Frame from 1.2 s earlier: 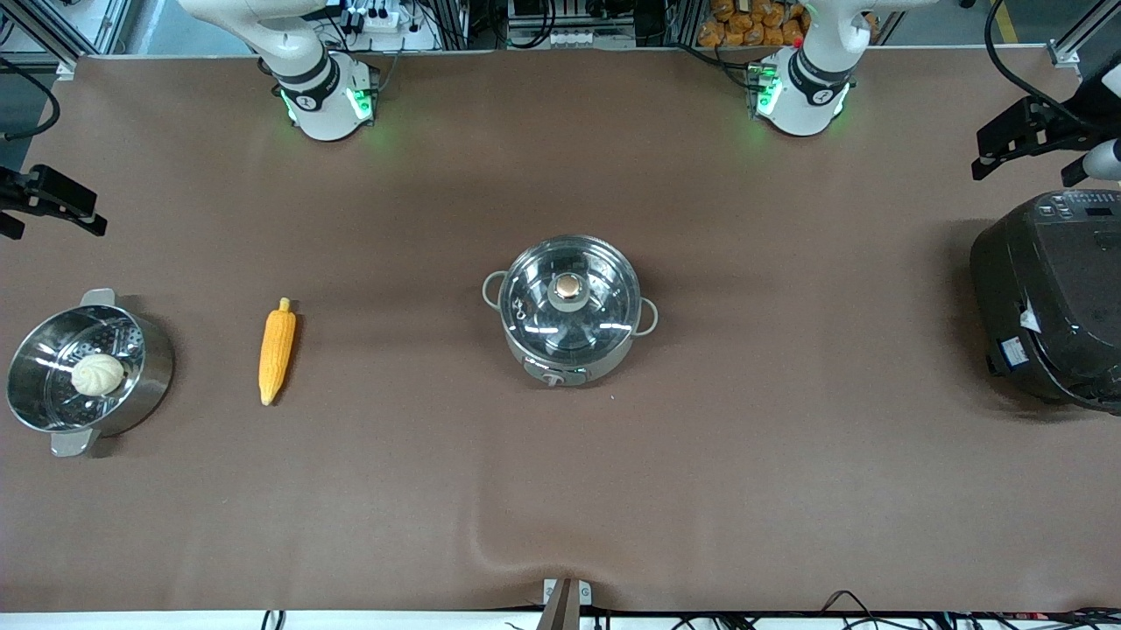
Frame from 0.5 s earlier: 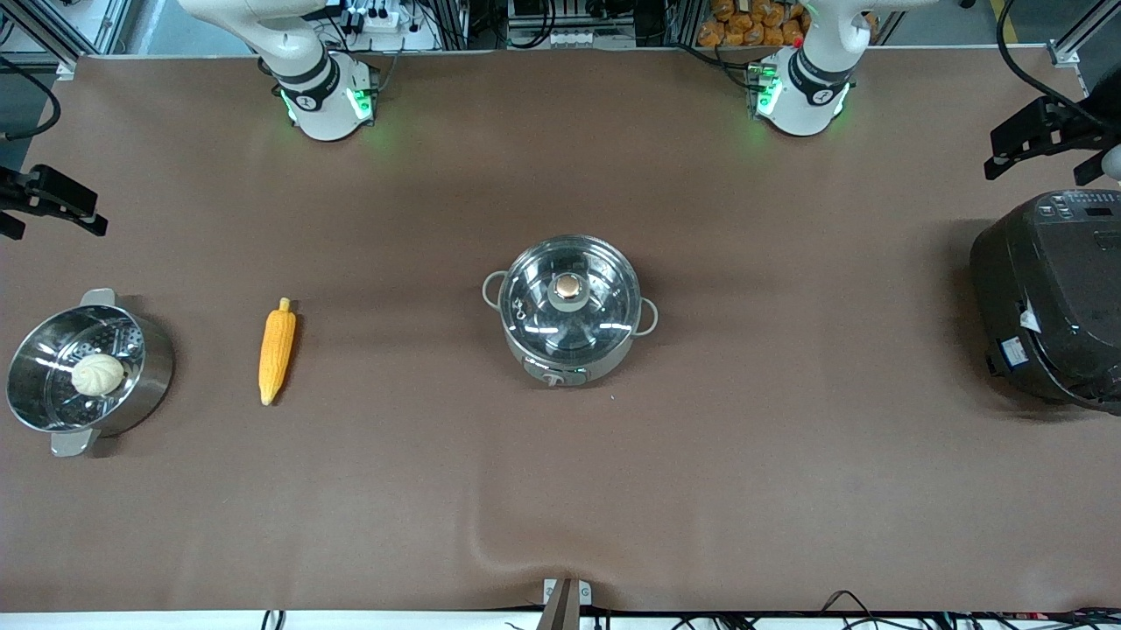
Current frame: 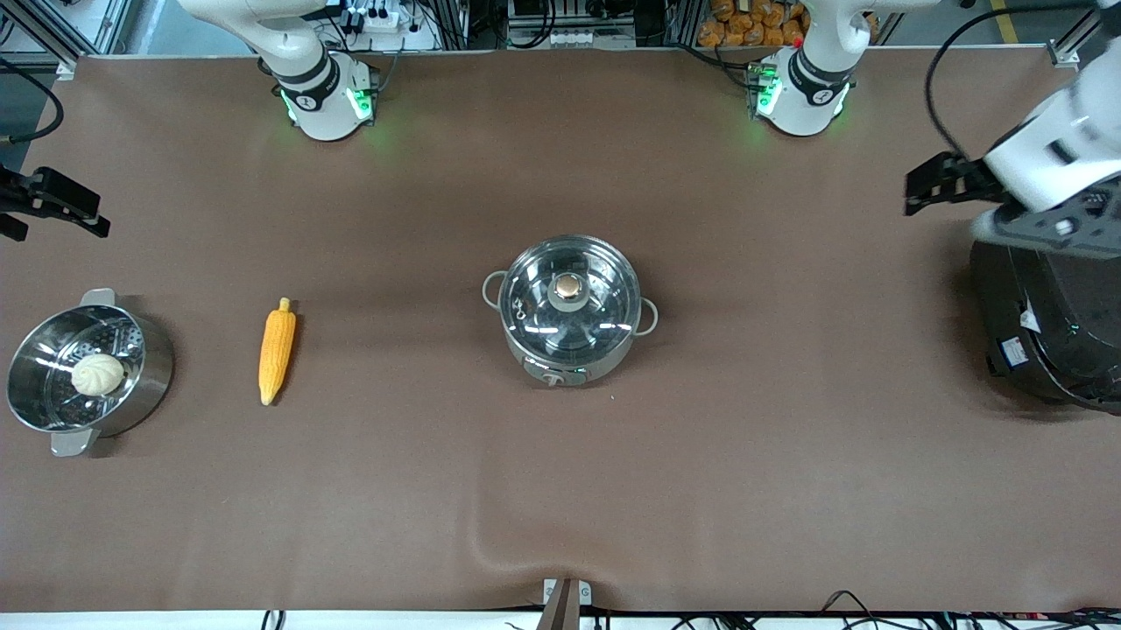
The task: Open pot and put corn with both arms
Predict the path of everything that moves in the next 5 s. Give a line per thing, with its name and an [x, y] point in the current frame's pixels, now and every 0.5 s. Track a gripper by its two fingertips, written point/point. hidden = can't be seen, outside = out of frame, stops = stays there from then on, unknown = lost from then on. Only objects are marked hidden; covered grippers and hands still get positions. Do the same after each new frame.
yellow corn cob: [275, 352] [275, 352] [275, 352] [275, 352] [275, 352] [275, 352] [276, 350] [261, 354] [317, 344] [425, 324] [511, 311]
glass pot lid with knob: [569, 297] [569, 297] [569, 297] [569, 297] [569, 297] [569, 297] [569, 297] [572, 297] [639, 324] [745, 367] [791, 393]
robot's left gripper: [907, 211]/[982, 223] [759, 276]/[824, 279] [642, 298]/[701, 290] [559, 280]/[613, 275] [538, 290]/[590, 286] [537, 289]/[589, 286] [551, 293]/[579, 290] [553, 291]/[581, 288] [614, 308]/[644, 300] [771, 381]/[800, 370] [797, 397]/[823, 387]
robot's right gripper: [29, 235]/[105, 231] [35, 239]/[110, 236] [88, 281]/[154, 278] [182, 322]/[235, 319] [232, 346]/[280, 343] [243, 352]/[288, 350] [261, 350]/[287, 349] [262, 348]/[279, 348] [248, 358]/[268, 356] [391, 330]/[413, 327] [543, 291]/[564, 290]

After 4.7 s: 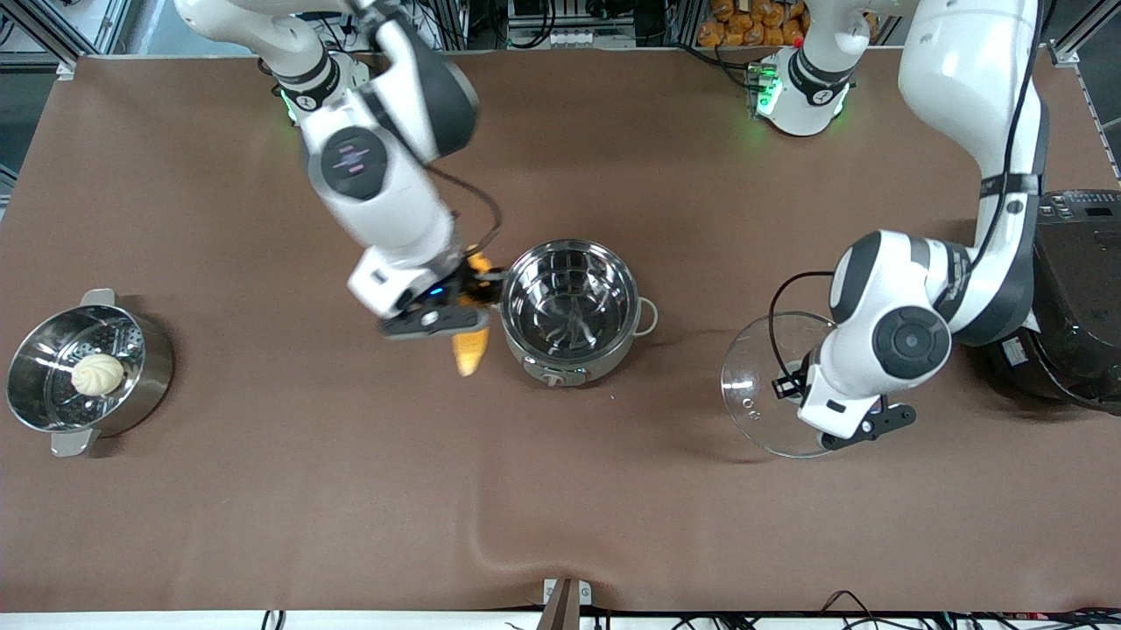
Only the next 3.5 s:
yellow corn cob: [471, 315] [540, 309] [572, 306] stops
robot's left gripper: [788, 388]/[816, 378] [790, 401]/[815, 391] [793, 406]/[817, 397] [786, 401]/[810, 392] [782, 402]/[828, 385] [854, 351]/[912, 335] [918, 223]/[994, 218] [962, 180]/[1042, 191]
robot's right gripper: [466, 311]/[488, 308] [562, 299]/[582, 298] [550, 309]/[588, 308] [469, 322]/[522, 332] [273, 343]/[334, 352] [97, 269]/[168, 268] [42, 214]/[118, 211] [15, 215]/[91, 215]

